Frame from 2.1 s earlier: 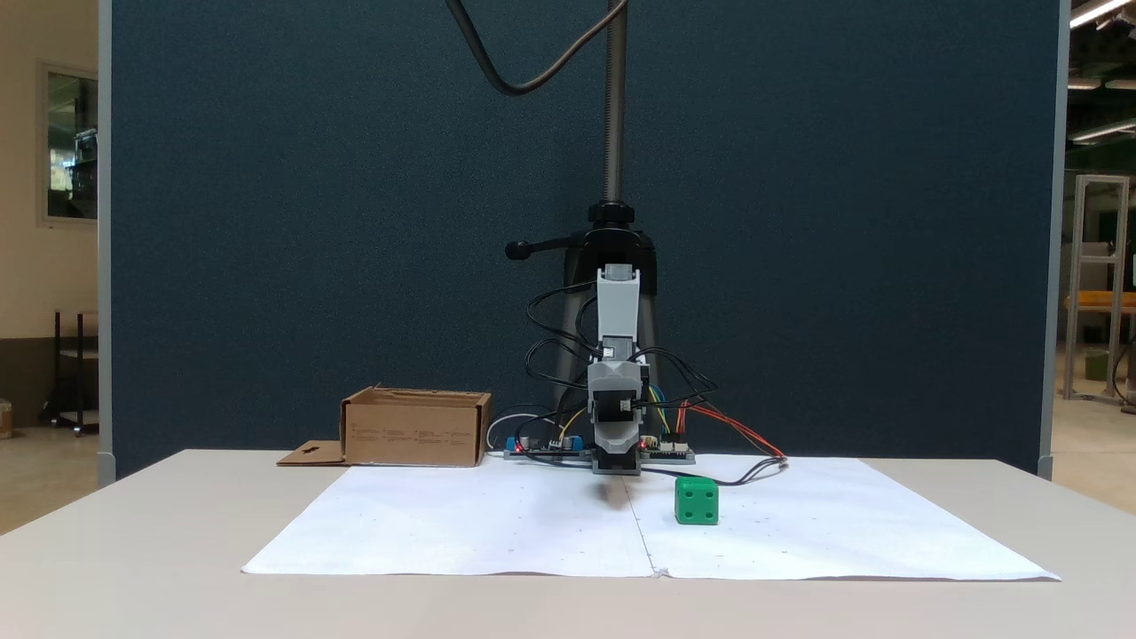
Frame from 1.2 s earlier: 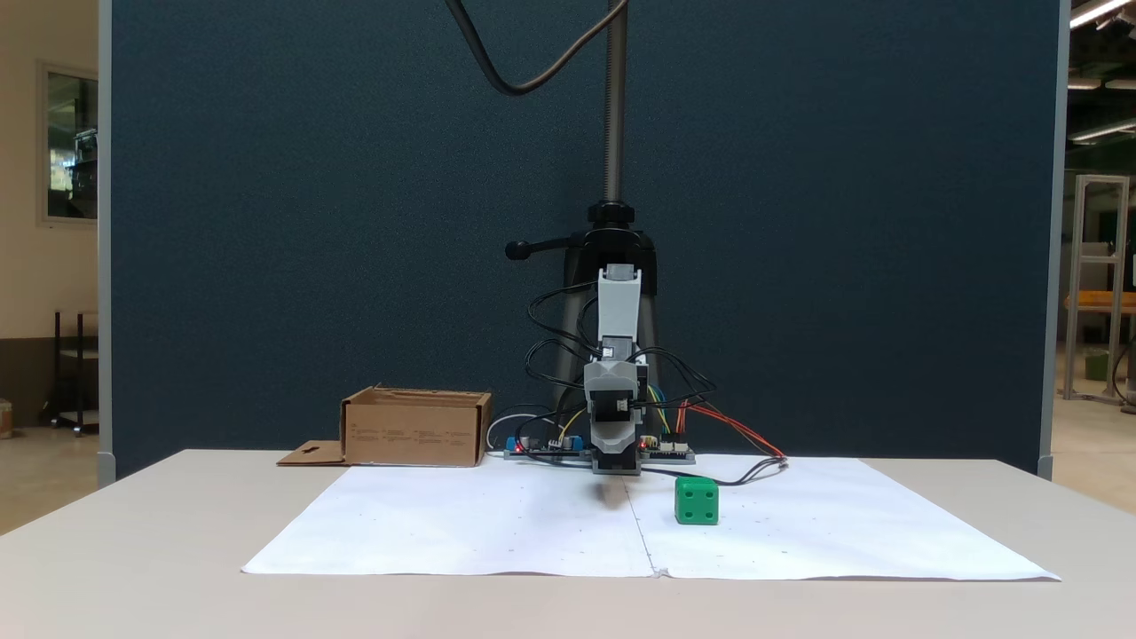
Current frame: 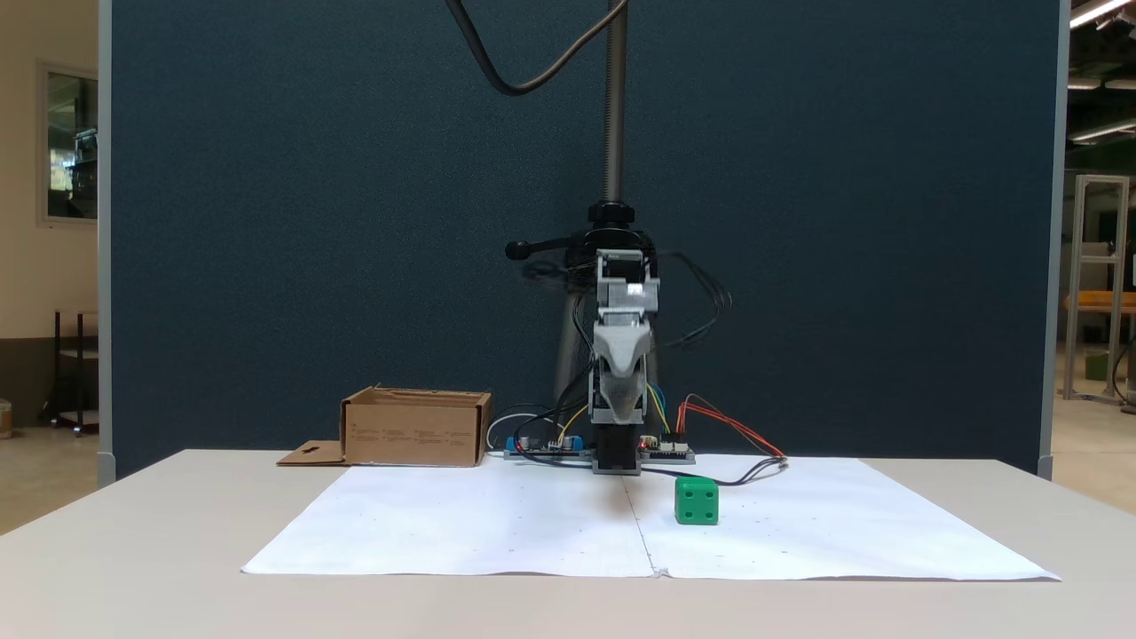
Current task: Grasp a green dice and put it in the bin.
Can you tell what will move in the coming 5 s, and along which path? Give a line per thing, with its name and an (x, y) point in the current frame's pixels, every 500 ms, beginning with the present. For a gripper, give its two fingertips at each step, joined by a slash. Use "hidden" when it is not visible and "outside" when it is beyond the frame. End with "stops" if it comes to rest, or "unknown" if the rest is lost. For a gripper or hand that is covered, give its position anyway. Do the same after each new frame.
green dice: (696, 501) (696, 501) (696, 501) (696, 501) (696, 501) (696, 501) (696, 501) (696, 501) (695, 500) (695, 494) (702, 461)
grey robot gripper: (621, 373)/(621, 419) (648, 355)/(644, 380) (661, 395)/(655, 398) (688, 420)/(675, 420) (693, 426)/(679, 424) (697, 438)/(683, 436) (695, 474)/(682, 471) (692, 502)/(682, 497) (690, 518)/(682, 509) (689, 518)/(684, 506) (695, 486)/(689, 478)

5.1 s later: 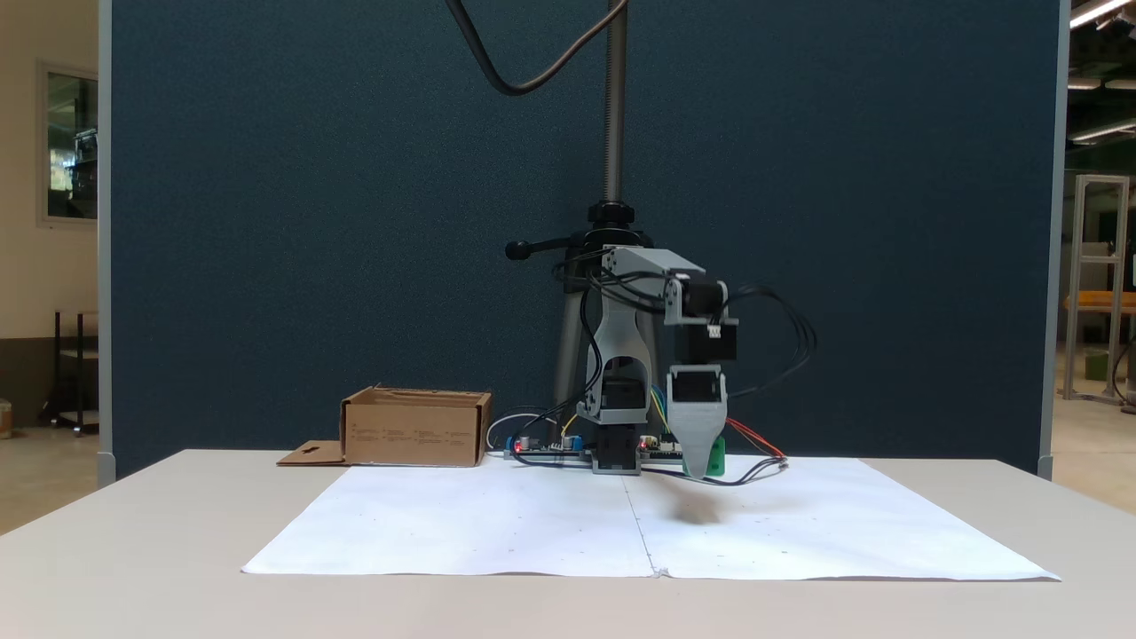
green dice: (703, 454) (655, 382) (501, 356) (424, 345) (422, 351) hidden hidden hidden hidden hidden hidden
grey robot gripper: (696, 479)/(690, 472) (637, 400)/(643, 402) (471, 369)/(504, 379) (396, 354)/(440, 365) (397, 359)/(441, 368) (384, 354)/(437, 370) (406, 331)/(457, 359) (480, 280)/(512, 328) (551, 259)/(564, 319) (607, 353)/(609, 396) (609, 383)/(607, 440)

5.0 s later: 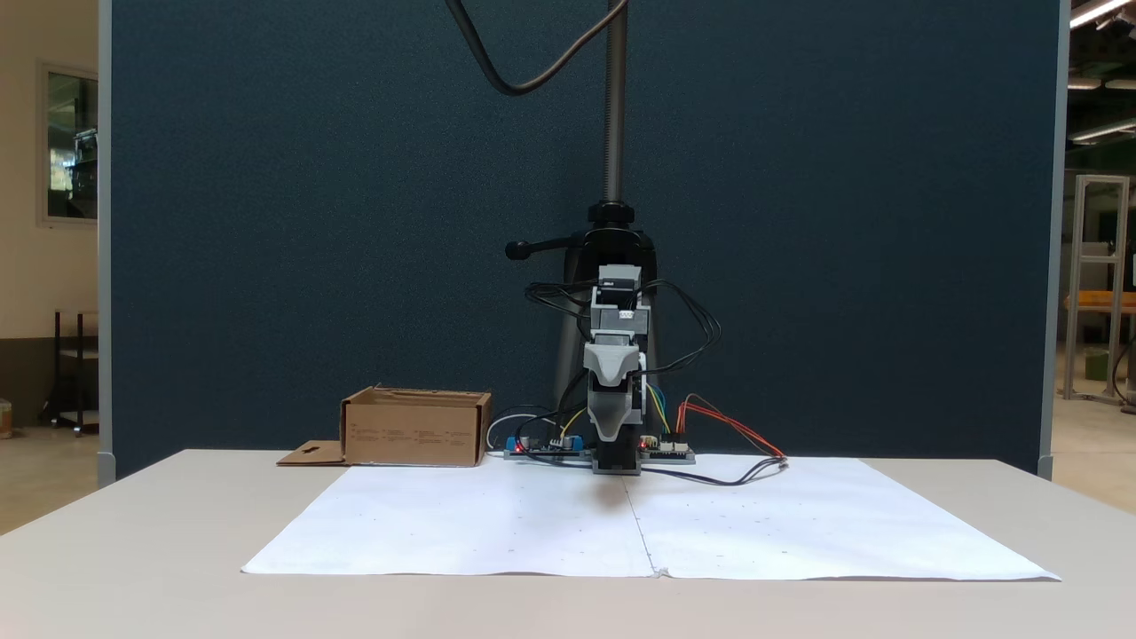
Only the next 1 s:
grey robot gripper: (609, 383)/(607, 440) (608, 418)/(607, 479) (607, 438)/(607, 502)

